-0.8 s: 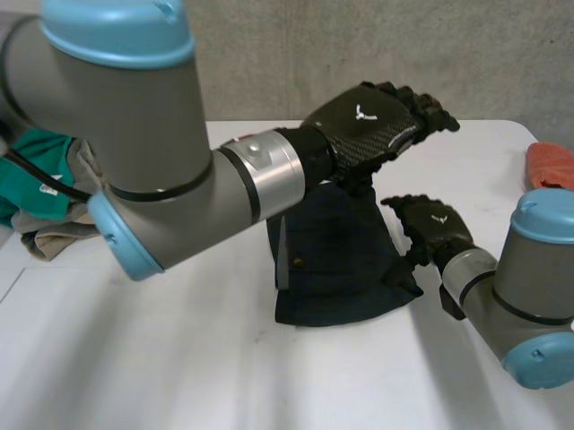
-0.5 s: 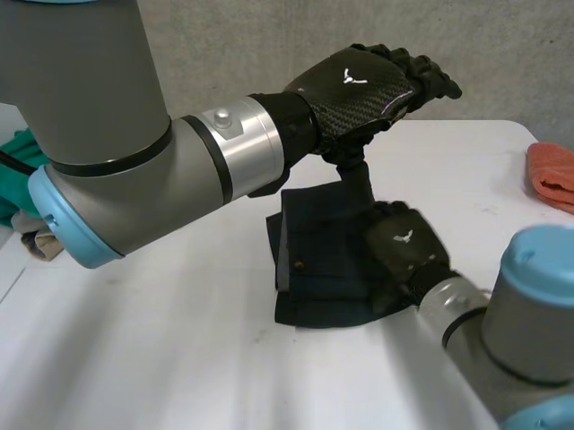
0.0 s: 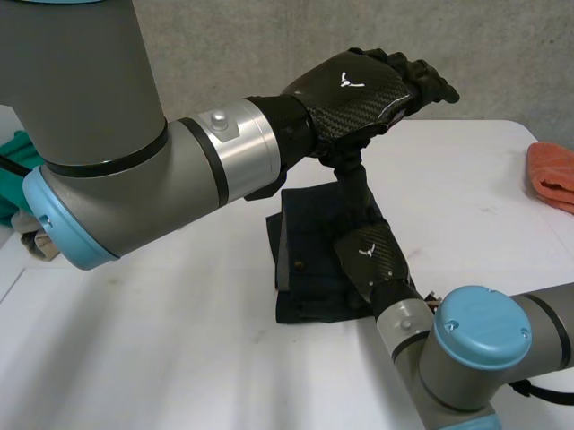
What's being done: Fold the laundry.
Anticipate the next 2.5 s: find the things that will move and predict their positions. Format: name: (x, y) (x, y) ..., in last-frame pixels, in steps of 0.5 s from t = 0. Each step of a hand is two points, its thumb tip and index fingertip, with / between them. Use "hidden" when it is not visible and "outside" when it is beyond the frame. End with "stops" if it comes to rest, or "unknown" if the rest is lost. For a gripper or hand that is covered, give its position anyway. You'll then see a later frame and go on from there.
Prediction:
dark folded shorts: (335, 254) (333, 218) (395, 211) (432, 207) (432, 207) (422, 208)
left robot hand: (361, 213)/(455, 99) (352, 193)/(446, 86) (353, 170)/(443, 57) (343, 177)/(421, 69) (335, 193)/(412, 94) (326, 199)/(398, 102)
right robot hand: (352, 298)/(330, 228) (367, 235)/(350, 172) (454, 147)/(455, 72) (500, 161)/(480, 87) (512, 207)/(474, 150) (467, 212)/(422, 149)

